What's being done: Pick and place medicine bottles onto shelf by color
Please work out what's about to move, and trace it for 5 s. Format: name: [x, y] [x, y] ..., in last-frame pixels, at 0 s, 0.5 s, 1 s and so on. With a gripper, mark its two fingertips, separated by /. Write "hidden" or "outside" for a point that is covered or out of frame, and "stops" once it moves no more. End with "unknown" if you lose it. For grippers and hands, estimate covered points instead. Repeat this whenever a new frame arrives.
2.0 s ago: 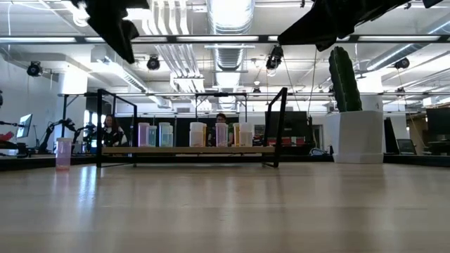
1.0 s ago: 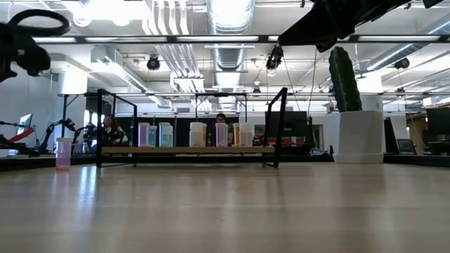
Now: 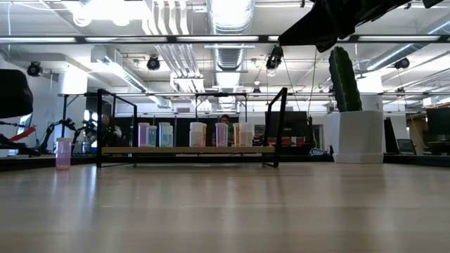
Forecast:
large orange medicine bottle: hidden hidden [37, 122] [155, 85] [184, 108] [181, 132] stops
robot's left gripper: outside outside [41, 113]/[7, 124] [172, 58]/[177, 57] [181, 99]/[188, 97] [178, 122]/[186, 122] [178, 122]/[185, 123] [178, 121]/[187, 121] [178, 114]/[186, 115] [151, 85]/[151, 83] [78, 97]/[76, 96]

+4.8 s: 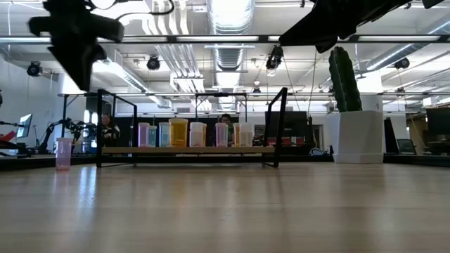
pink medicine bottle: [63, 154] [63, 154] [63, 154] [63, 154] [68, 150] [93, 132] [134, 109] [175, 100] [176, 117] [179, 122] hidden
robot's left gripper: [90, 91]/[87, 90] [71, 114]/[62, 116] [72, 130]/[55, 134] [76, 133]/[61, 137] [73, 139]/[58, 144] [68, 139]/[61, 140] [135, 86]/[131, 87] [178, 87]/[175, 89] [178, 108]/[176, 110] [180, 115]/[178, 117] [184, 120]/[182, 121]

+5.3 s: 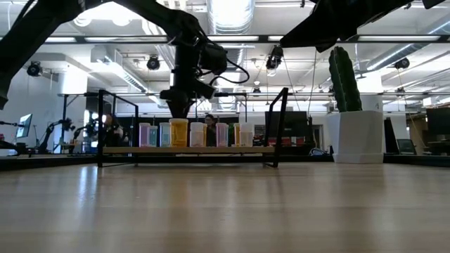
robot's left gripper: [181, 124]/[178, 126] [182, 125]/[179, 127] [181, 126]/[178, 128] [182, 125]/[177, 128] [180, 94]/[175, 97] [171, 46]/[169, 45] [147, 30]/[147, 30] [126, 48]/[126, 48] [120, 59]/[120, 59] [122, 81]/[121, 81] [122, 82]/[122, 82]
robot's right gripper: [281, 42]/[281, 42] [281, 42]/[281, 42] [281, 42]/[281, 42] [281, 42]/[281, 42] [282, 43]/[282, 43] [288, 45]/[288, 45] [333, 26]/[333, 26] [351, 40]/[351, 40] [351, 54]/[351, 54] [343, 73]/[343, 73] [341, 83]/[341, 83]

